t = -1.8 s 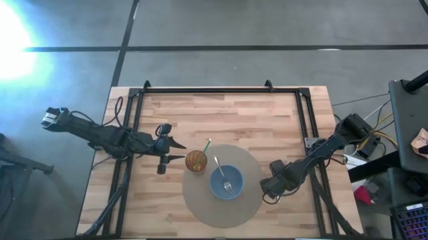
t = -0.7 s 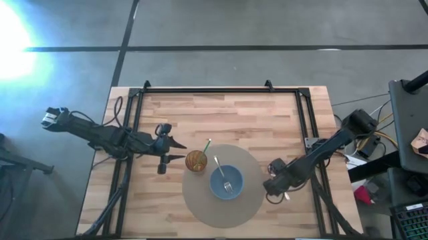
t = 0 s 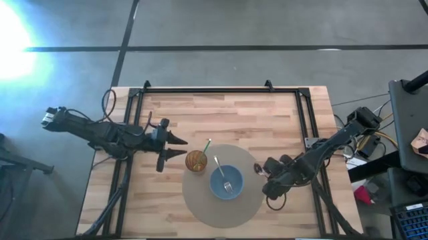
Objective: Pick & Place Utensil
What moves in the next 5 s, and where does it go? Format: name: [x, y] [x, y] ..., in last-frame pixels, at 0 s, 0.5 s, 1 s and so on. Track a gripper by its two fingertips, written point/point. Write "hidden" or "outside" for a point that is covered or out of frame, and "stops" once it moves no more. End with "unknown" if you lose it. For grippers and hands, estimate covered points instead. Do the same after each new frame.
metal spoon: [270, 177] [267, 171] [265, 153] [260, 140] [253, 135] [247, 132] [240, 133] [239, 131] stops
robot's left gripper: [187, 143]/[187, 151] [196, 141]/[196, 149] [207, 123]/[209, 130] [223, 123]/[225, 129] [229, 129]/[231, 134] [229, 129]/[231, 134] [230, 128]/[231, 133] [232, 128]/[233, 134] [232, 129]/[234, 135] [232, 132]/[233, 134] [233, 134]/[233, 134]
robot's right gripper: [268, 180]/[268, 180] [266, 169]/[266, 169] [263, 152]/[263, 151] [259, 140]/[259, 140] [253, 132]/[253, 132] [247, 131]/[246, 131] [240, 132]/[240, 132] [239, 129]/[239, 129] stops

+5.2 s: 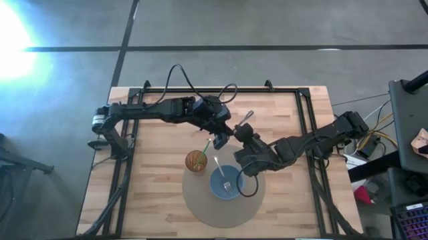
metal spoon: [238, 128] [237, 124] [236, 122] [234, 120] [234, 126] [233, 135] [232, 141] [231, 148] stops
robot's left gripper: [232, 133]/[232, 133] [232, 130]/[232, 130] [231, 129]/[231, 129] [227, 125]/[227, 125] [232, 130]/[232, 131] [230, 146]/[230, 146] [229, 157]/[229, 157] [230, 154]/[230, 155] [229, 153]/[229, 153] stops
robot's right gripper: [238, 128]/[236, 126] [244, 121]/[243, 118] [256, 111]/[258, 105] [264, 115]/[267, 109] [265, 122]/[269, 116] [256, 132]/[259, 127] [241, 152]/[242, 145] [240, 150]/[241, 141] [241, 148]/[241, 137] [235, 144]/[236, 135] [234, 142]/[234, 139]

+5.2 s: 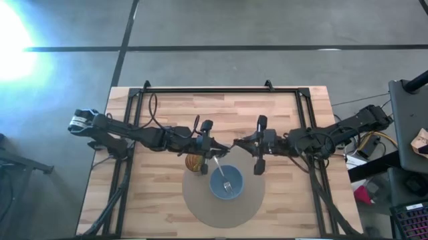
metal spoon: [231, 147] [232, 147] [236, 145] [252, 141] [253, 150] [250, 157] [244, 162] [239, 168] [236, 172] stops
robot's left gripper: [229, 150]/[229, 151] [229, 149]/[229, 152] [229, 144]/[229, 154] [224, 140]/[223, 150] [215, 143]/[213, 153] [212, 156]/[209, 166] stops
robot's right gripper: [234, 141]/[234, 140] [234, 142]/[234, 142] [236, 142]/[236, 142] [251, 138]/[251, 138] [253, 142]/[253, 142] [253, 147]/[253, 147] [251, 148]/[251, 148] [241, 156]/[241, 156] [239, 159]/[239, 159] [236, 163]/[236, 162] [237, 163]/[237, 163]

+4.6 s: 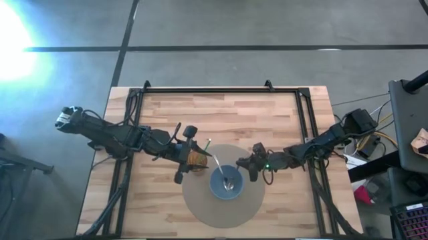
robot's left gripper: [211, 156]/[209, 167] [211, 156]/[209, 167] [211, 156]/[209, 167] [211, 156]/[208, 167] [211, 156]/[208, 167] [211, 156]/[208, 166] [204, 145]/[202, 155] [197, 142]/[196, 147] [181, 143]/[181, 144] [172, 147]/[172, 147] [170, 149]/[170, 150]
robot's right gripper: [236, 163]/[236, 163] [237, 163]/[237, 163] [237, 164]/[238, 162] [237, 165]/[238, 161] [239, 163]/[240, 159] [242, 161]/[244, 157] [250, 154]/[250, 149] [261, 137]/[261, 132] [270, 128]/[270, 128] [273, 126]/[273, 126] [273, 126]/[273, 126]

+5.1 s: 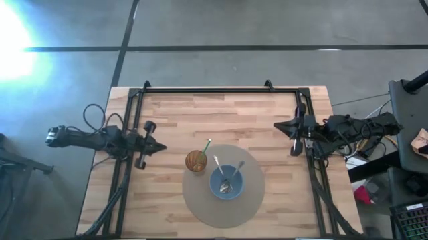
robot's right gripper: [273, 125]/[273, 125] [284, 118]/[284, 118] [279, 122]/[279, 122] [274, 128]/[274, 128] [279, 125]/[279, 125] [273, 131]/[273, 131] [272, 148]/[272, 148] [272, 150]/[272, 150] [270, 137]/[270, 137] stops

